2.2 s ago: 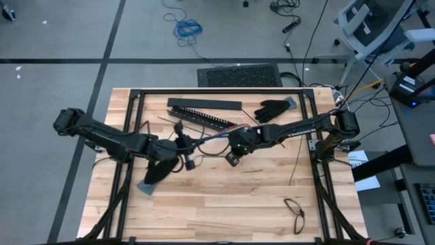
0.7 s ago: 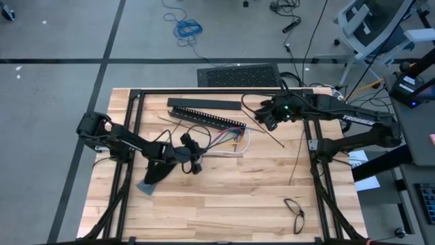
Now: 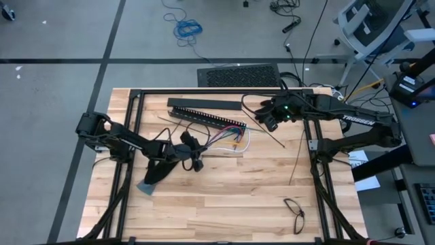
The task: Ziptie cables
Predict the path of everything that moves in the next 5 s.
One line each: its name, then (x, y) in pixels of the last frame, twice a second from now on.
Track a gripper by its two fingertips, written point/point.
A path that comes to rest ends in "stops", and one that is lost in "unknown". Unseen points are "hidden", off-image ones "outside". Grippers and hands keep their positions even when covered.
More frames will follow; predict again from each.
robot's left gripper: (207, 148)/(207, 149) (208, 148)/(208, 149) (207, 147)/(209, 151) (208, 147)/(210, 152) (209, 147)/(211, 152) (209, 150)/(211, 155) (206, 147)/(208, 152) (206, 149)/(208, 154) (203, 146)/(205, 151) (192, 142)/(194, 147) (181, 135)/(183, 141)
robot's right gripper: (269, 113)/(269, 113) (269, 113)/(269, 113) (269, 113)/(269, 113) (269, 113)/(269, 113) (269, 113)/(269, 113) (269, 113)/(269, 113) (269, 113)/(269, 113) (269, 113)/(269, 113) (269, 113)/(269, 113) (271, 139)/(271, 139) (250, 167)/(250, 167)

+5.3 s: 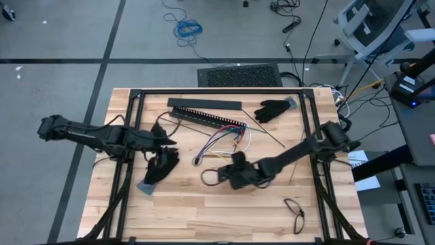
robot's left gripper: (177, 144)/(179, 149) (171, 148)/(172, 154) (171, 151)/(172, 157) stops
robot's right gripper: (221, 167)/(221, 167) (207, 163)/(207, 163) (211, 164)/(211, 164) (199, 155)/(199, 155) (202, 157)/(202, 157) (196, 163)/(199, 163) (200, 157)/(207, 158) (199, 158)/(205, 158) (200, 155)/(205, 156) (200, 159)/(204, 160) (201, 163)/(202, 163)

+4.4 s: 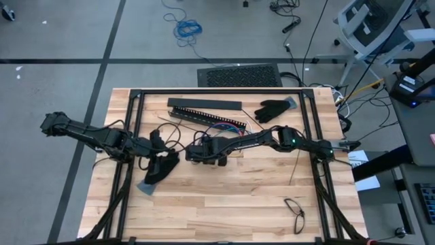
multicolored cable bundle: (222, 138) (222, 139) (223, 139) (224, 140) (226, 143) (228, 144) (232, 146) (231, 146) (232, 146) (233, 147) (235, 148)
looped black zip tie: (199, 152) (198, 154) (198, 155) (198, 159) (200, 163) (206, 166) (218, 168) (214, 164) (214, 163) (216, 163) (218, 162)
robot's right gripper: (200, 158)/(205, 159) (203, 162)/(203, 162) (201, 164)/(201, 164) (202, 168)/(202, 168) (205, 171)/(205, 171) (212, 174)/(212, 174) (223, 174)/(223, 174) (216, 166)/(216, 166) (221, 174)/(221, 174) (223, 167)/(223, 167) (225, 171)/(232, 170)

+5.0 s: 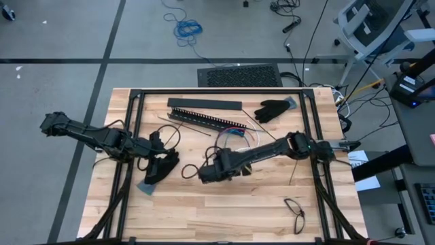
multicolored cable bundle: (235, 148) (236, 149) (240, 146) (245, 142) (243, 145) stops
robot's left gripper: (171, 155)/(170, 161) (171, 155)/(170, 162) (171, 156)/(170, 162) (171, 156)/(170, 162) (170, 156)/(170, 162) (171, 156)/(170, 162) (180, 161)/(180, 167) (202, 160)/(206, 163) (204, 166)/(209, 168) (209, 164)/(213, 166) (213, 165)/(218, 167)
robot's right gripper: (225, 171)/(232, 170) (235, 155)/(241, 156) (244, 103)/(252, 103) (235, 106)/(242, 105) (245, 159)/(252, 154) (256, 181)/(264, 179) (252, 161)/(260, 159) (279, 139)/(286, 136) (283, 149)/(289, 146) (288, 154)/(294, 149) (287, 155)/(295, 148)

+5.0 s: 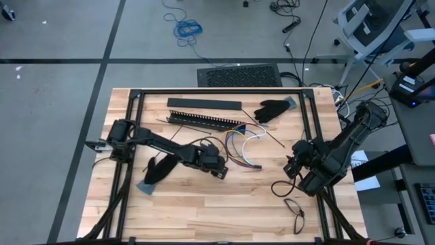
looped black zip tie: (218, 163) (217, 160) (217, 160) (213, 159) (205, 160) hidden (203, 157) (204, 156) (201, 153) (198, 151) (194, 148)
robot's left gripper: (213, 165)/(218, 167) (214, 156)/(219, 159) (212, 156)/(217, 160) (213, 157)/(213, 157) (208, 158)/(208, 158) (197, 161)/(197, 161) (201, 148)/(201, 148) (209, 161)/(209, 161) (208, 159)/(208, 159) (206, 159)/(206, 159) (195, 146)/(195, 146)
robot's right gripper: (287, 155)/(295, 148) (287, 155)/(295, 148) (287, 155)/(295, 148) (288, 154)/(296, 147) (288, 151)/(296, 145) (292, 168)/(300, 164) (275, 181)/(281, 179) (263, 170)/(269, 171) (261, 158)/(267, 158) (251, 153)/(255, 148) (242, 164)/(245, 153)

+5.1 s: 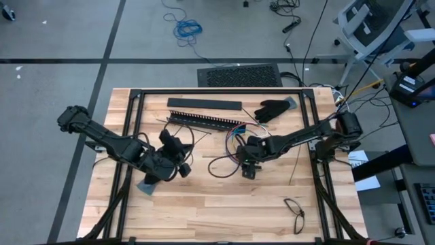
multicolored cable bundle: (243, 144) (243, 139) (244, 134) (245, 128) (247, 124) (249, 120) (249, 119) (249, 119) (240, 123) (235, 122) (234, 117)
looped black zip tie: (194, 147) (192, 148) (191, 149) (192, 150) (202, 149) (210, 148) (209, 140) (208, 132) (209, 133) (215, 136) (218, 138)
straight black zip tie: (264, 129) (263, 128) (262, 127) (260, 128) (257, 134) (253, 140) (252, 140) (252, 141) (248, 142) (245, 146) (245, 146)
robot's left gripper: (194, 146)/(194, 146) (189, 144)/(189, 144) (189, 144)/(189, 144) (189, 153)/(189, 153) (207, 152)/(207, 152) (214, 152)/(214, 152) (218, 154)/(218, 154) (208, 121)/(208, 121) (206, 128)/(206, 128) (216, 131)/(216, 131) (223, 133)/(223, 133)
robot's right gripper: (242, 165)/(244, 154) (245, 164)/(250, 155) (239, 158)/(241, 156) (250, 135)/(250, 135) (261, 122)/(261, 122) (250, 117)/(250, 117) (275, 97)/(275, 97) (257, 112)/(257, 112) (237, 129)/(237, 129) (231, 121)/(231, 121) (225, 121)/(225, 121)

